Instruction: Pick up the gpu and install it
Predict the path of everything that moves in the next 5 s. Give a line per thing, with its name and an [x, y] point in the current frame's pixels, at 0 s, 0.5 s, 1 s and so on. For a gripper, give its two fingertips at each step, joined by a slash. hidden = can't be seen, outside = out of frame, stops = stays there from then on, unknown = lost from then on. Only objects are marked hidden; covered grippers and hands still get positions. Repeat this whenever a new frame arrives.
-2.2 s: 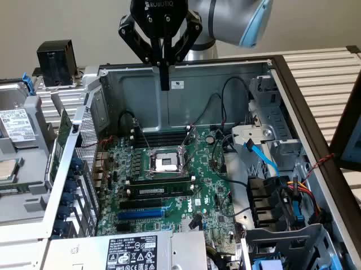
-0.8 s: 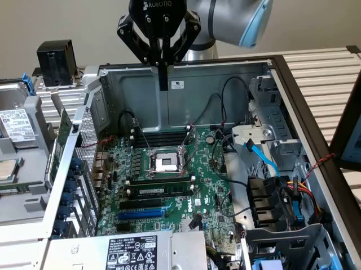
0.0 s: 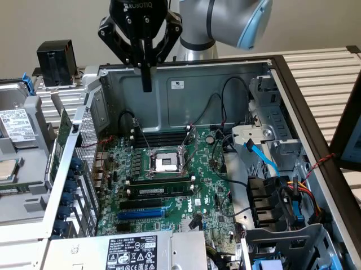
gripper: [162, 97]/[161, 97] [146, 98]/[145, 99] [129, 100]/[129, 100] [115, 100]/[114, 100] [106, 97]/[105, 97] [90, 97]/[90, 97] [75, 98]/[74, 98] [58, 100]/[58, 100] [43, 102]/[42, 102] [28, 104]/[27, 104] [19, 103]/[18, 103]

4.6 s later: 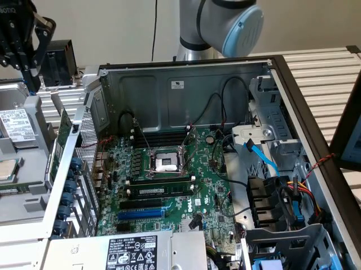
gripper: [25, 104]/[25, 104] [17, 102]/[17, 102] [15, 102]/[14, 102] [15, 102]/[14, 102] [15, 102]/[14, 102] [12, 103]/[12, 103] [9, 105]/[9, 105] [9, 107]/[8, 107] [7, 108]/[6, 108] [14, 112]/[1, 113] [15, 114]/outside

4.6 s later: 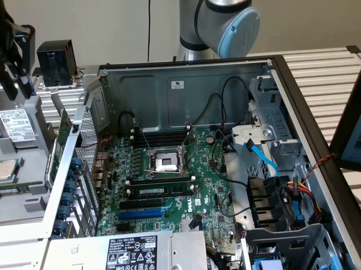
gripper: [14, 112]/[0, 114] [15, 115]/outside [13, 117]/outside [15, 122]/outside [18, 128]/[2, 130] [23, 133]/[7, 135] [26, 136]/[10, 138] [27, 138]/[12, 140] [28, 145]/[12, 147] [36, 149]/[12, 152] [44, 152]/[21, 155]

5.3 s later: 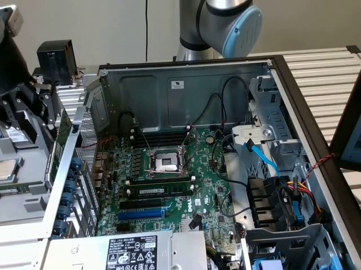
gripper: [46, 154]/[22, 157] [47, 154]/[23, 156] [48, 158]/[25, 161] [50, 163]/[27, 165] [53, 167]/[31, 169] [56, 170]/[34, 172] [58, 173]/[35, 175] [59, 174]/[37, 176] stops

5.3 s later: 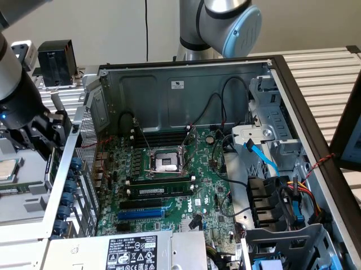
gripper: [60, 174]/[39, 176] [61, 175]/[40, 177] [59, 176]/[44, 177] stops

